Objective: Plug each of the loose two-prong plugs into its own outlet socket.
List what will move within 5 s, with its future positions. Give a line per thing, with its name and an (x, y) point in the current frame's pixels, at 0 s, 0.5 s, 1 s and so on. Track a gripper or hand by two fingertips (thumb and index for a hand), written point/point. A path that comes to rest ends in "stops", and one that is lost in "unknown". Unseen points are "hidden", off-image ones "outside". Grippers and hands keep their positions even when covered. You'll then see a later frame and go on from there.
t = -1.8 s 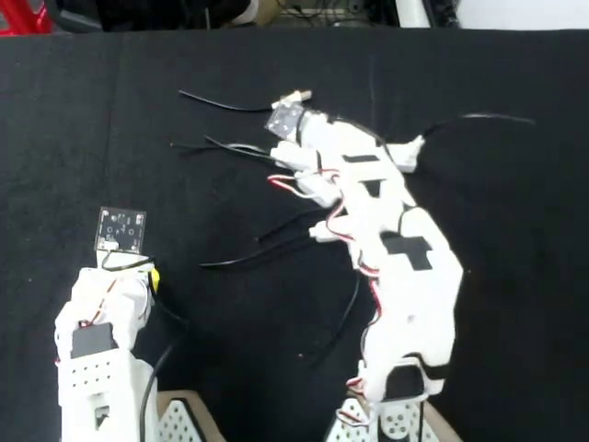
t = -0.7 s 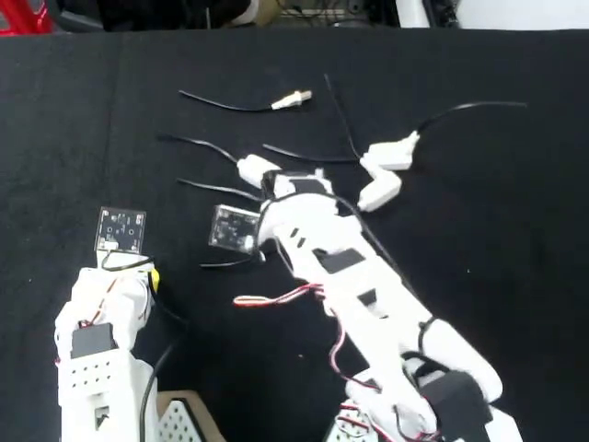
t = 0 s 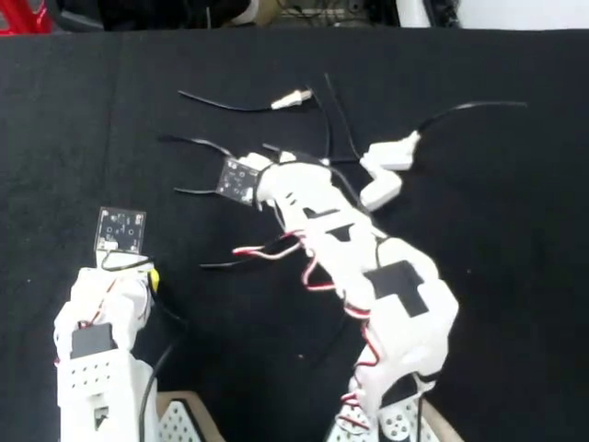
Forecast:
white outlet socket with black cord: (259, 169) (259, 169) (259, 169) (253, 174) (245, 182) (242, 183) (237, 182) (226, 216) (222, 220) stops
left gripper: (140, 279)/(155, 277) (140, 279)/(155, 277) (140, 279)/(155, 277) (140, 279)/(155, 277) (140, 279)/(155, 277) (140, 279)/(155, 277) (140, 279)/(155, 277) (140, 279)/(156, 277) (122, 248)/(146, 234) (156, 222)/(187, 210) (210, 205)/(246, 200)
right gripper: (294, 201)/(302, 180) (283, 222)/(287, 200) (286, 205)/(294, 185) (280, 210)/(288, 190) (267, 230)/(272, 208) (265, 210)/(271, 188) (258, 198)/(264, 179) (242, 234)/(246, 215) (298, 212)/(309, 198) (355, 227)/(368, 219) (401, 260)/(413, 256)

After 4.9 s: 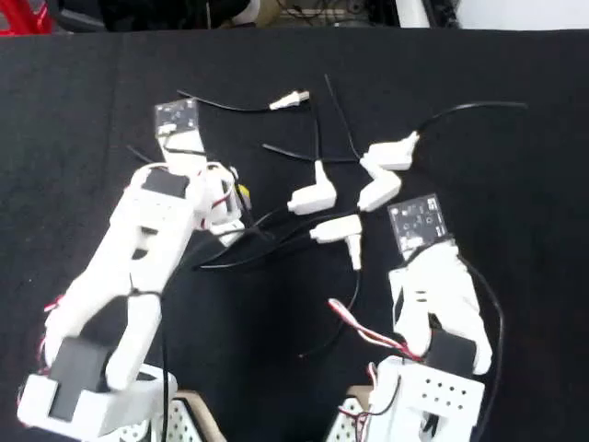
white outlet socket with black cord: (220, 221) (221, 222) (207, 225) (171, 230) (136, 255) (133, 278) (145, 275) (147, 275) (151, 261) (155, 250) (155, 254)
left gripper: (210, 203)/(248, 200) (209, 211)/(238, 199) (194, 215)/(218, 200) (158, 215)/(184, 203) (123, 239)/(150, 227) (112, 265)/(143, 248) (109, 262)/(142, 251) (123, 269)/(140, 304) (136, 264)/(163, 292) (125, 248)/(167, 241) (99, 231)/(144, 199)
right gripper: (401, 260)/(413, 255) (399, 264)/(411, 259) (398, 266)/(410, 262) (398, 267)/(410, 262) (398, 267)/(410, 262) (393, 267)/(405, 263) (388, 268)/(400, 263) stops

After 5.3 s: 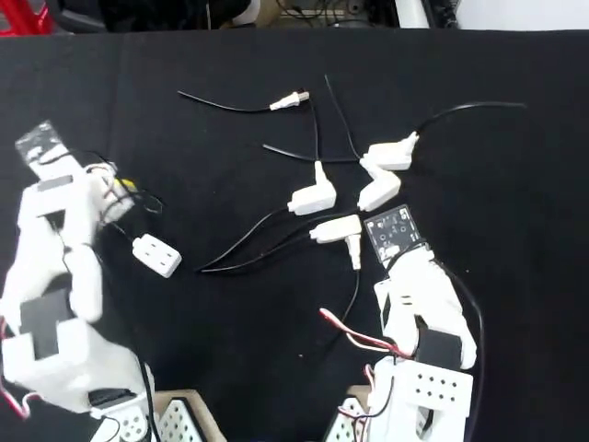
white outlet socket with black cord: (155, 254) (151, 259) (154, 277) (158, 285) (160, 277) stops
left gripper: (92, 229)/(133, 200) (95, 261)/(128, 240) (99, 289)/(131, 273) (94, 287)/(134, 273) (95, 269)/(134, 275) (119, 268)/(136, 302) (137, 265)/(149, 298) (151, 262)/(159, 293) (151, 262)/(165, 284) (148, 262)/(166, 278) (136, 266)/(151, 270)
right gripper: (387, 269)/(399, 264) (387, 269)/(399, 264) (387, 269)/(399, 264) (387, 269)/(399, 264) (387, 269)/(399, 264) (387, 269)/(399, 264) (387, 269)/(399, 264) (387, 269)/(399, 264) (387, 268)/(399, 263) (384, 246)/(396, 242) (370, 161)/(383, 157)

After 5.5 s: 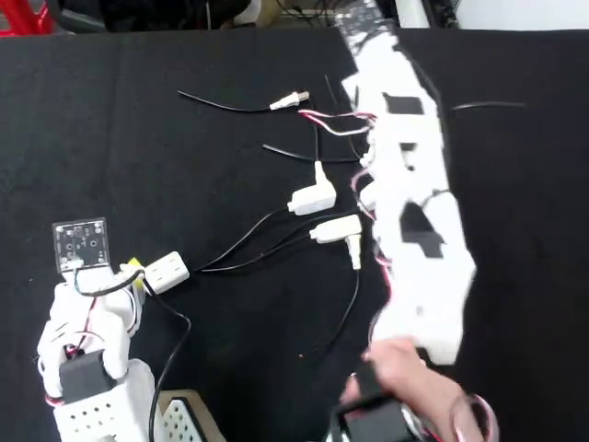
left gripper: (124, 271)/(137, 263) (130, 283)/(144, 285) (131, 285)/(144, 286) (131, 283)/(144, 285) (130, 280)/(144, 282) (129, 278)/(142, 277) (127, 276)/(141, 273) (122, 271)/(137, 264) (60, 245)/(101, 230) (97, 190)/(134, 179) (161, 129)/(184, 123)
right gripper: (357, 76)/(370, 72) (328, 75)/(340, 70) (319, 71)/(330, 68) (319, 58)/(329, 57) (321, 54)/(331, 53) (329, 63)/(341, 62) (337, 73)/(350, 71) (364, 132)/(378, 128) (374, 228)/(388, 223) (371, 254)/(385, 249) (365, 264)/(378, 258)
hand on the right: (354, 433)/(343, 396) (318, 422)/(289, 366) (312, 425)/(273, 357) (314, 432)/(275, 368) (306, 435)/(279, 392) outside outside outside outside outside outside

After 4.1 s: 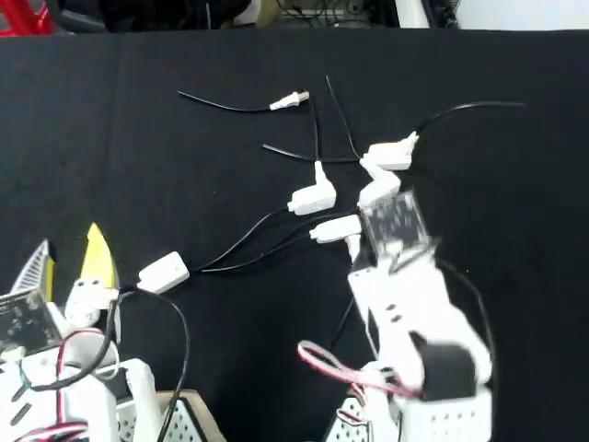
white two-prong plug with black cord: (283, 101) (283, 101) (283, 101) (283, 104) (282, 108) (281, 111) (274, 128) (268, 144) (263, 157) stops
left gripper: (47, 239)/(94, 223) (110, 178)/(144, 168) (173, 116)/(194, 112) (196, 107)/(212, 104) (208, 111)/(223, 108) (220, 115)/(233, 112) (207, 130)/(220, 130) (194, 145)/(207, 149) (185, 155)/(198, 162) (188, 149)/(209, 159) (190, 143)/(220, 157)
right gripper: (376, 247)/(390, 242) (370, 256)/(384, 251) (364, 266)/(377, 260) (363, 268)/(375, 262) (363, 268)/(375, 262) (363, 268)/(375, 262) (363, 268)/(375, 262) (363, 268)/(375, 262) (363, 268)/(376, 261) (367, 267)/(380, 261) (371, 266)/(384, 260)
hand on the left: outside outside (115, 440)/(153, 428) (138, 440)/(172, 431) (166, 440)/(195, 434) (195, 440)/(219, 437) outside outside outside outside outside

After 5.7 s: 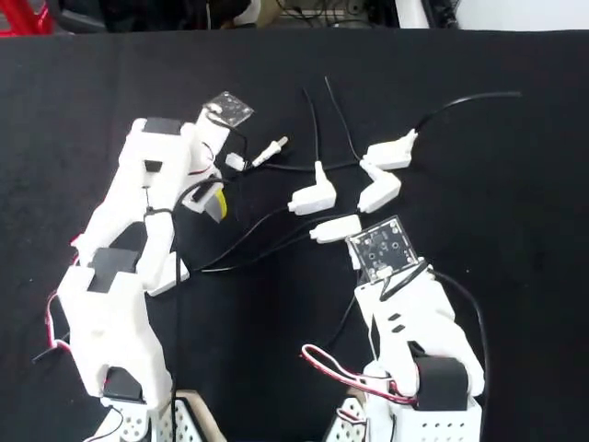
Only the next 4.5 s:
left gripper: (200, 187)/(220, 222) (204, 184)/(220, 208) (208, 181)/(220, 194) (212, 177)/(222, 182) (215, 172)/(226, 172) (218, 167)/(231, 162) (216, 169)/(229, 164) (207, 182)/(218, 182) (197, 195)/(207, 200) (199, 197)/(210, 202)

